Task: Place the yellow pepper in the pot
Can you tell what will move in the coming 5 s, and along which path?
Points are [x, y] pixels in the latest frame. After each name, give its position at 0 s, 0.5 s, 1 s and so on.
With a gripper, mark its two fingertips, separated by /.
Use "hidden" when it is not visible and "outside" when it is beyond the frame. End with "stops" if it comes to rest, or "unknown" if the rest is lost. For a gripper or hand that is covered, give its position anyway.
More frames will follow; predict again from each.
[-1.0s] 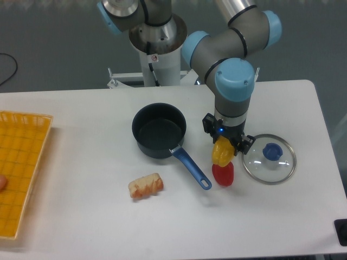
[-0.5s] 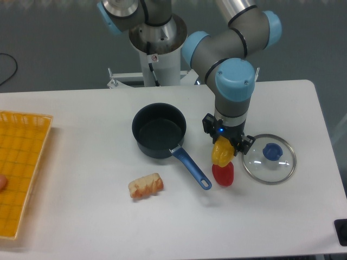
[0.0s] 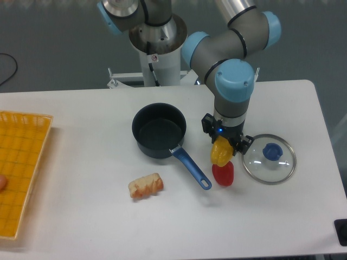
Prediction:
yellow bell pepper: [222, 151] [213, 150] [194, 142] [174, 133] [161, 126] [160, 124] [159, 125] [159, 126] [158, 127] [158, 127] [161, 125]
gripper: [233, 152]/[217, 143] [226, 151]/[210, 142] [196, 145]/[182, 134] [179, 133]/[168, 121] [168, 129]/[157, 116] [167, 127]/[157, 114] [166, 129]/[156, 117] [166, 130]/[156, 117] [165, 134]/[155, 122] [164, 134]/[153, 120] [163, 134]/[152, 119]

